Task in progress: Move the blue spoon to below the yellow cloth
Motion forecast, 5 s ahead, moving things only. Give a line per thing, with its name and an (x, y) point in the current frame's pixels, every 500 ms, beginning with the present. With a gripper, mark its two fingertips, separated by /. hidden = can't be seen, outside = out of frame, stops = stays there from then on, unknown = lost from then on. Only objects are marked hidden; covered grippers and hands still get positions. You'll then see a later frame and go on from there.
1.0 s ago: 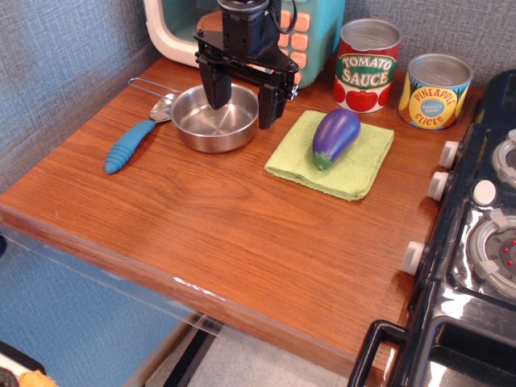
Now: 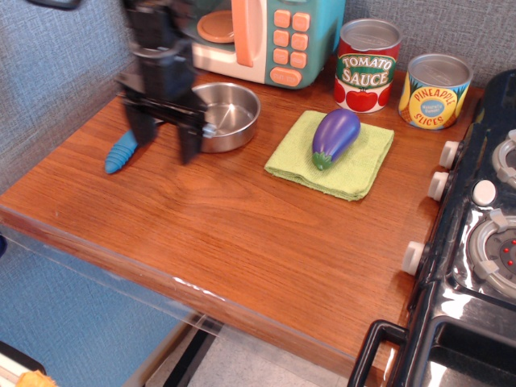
blue-handled spoon: (139, 134) (139, 134) (139, 134) (135, 133) (133, 133) (114, 144) (96, 147) (179, 223) (259, 219) (273, 230) (281, 245)
black robot gripper: (143, 143)/(189, 162) (109, 143)/(154, 160) (97, 143)/(142, 158) (107, 144)/(135, 154) (109, 145)/(134, 154) (89, 156)/(116, 164) (69, 160)/(99, 170) (148, 239)/(176, 251) (231, 236)/(264, 248) (244, 248)/(278, 261) (253, 263)/(287, 277)

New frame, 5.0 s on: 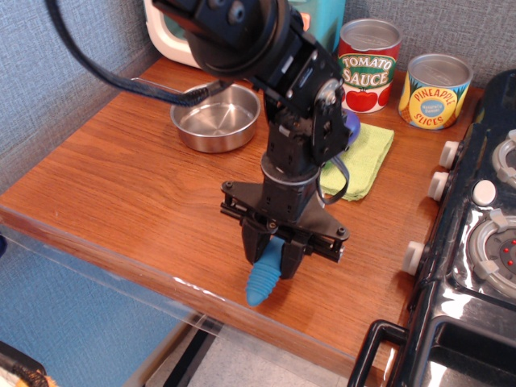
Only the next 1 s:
black robot gripper: (253, 263)/(287, 277) (259, 248)/(298, 263) (247, 220)/(310, 243)

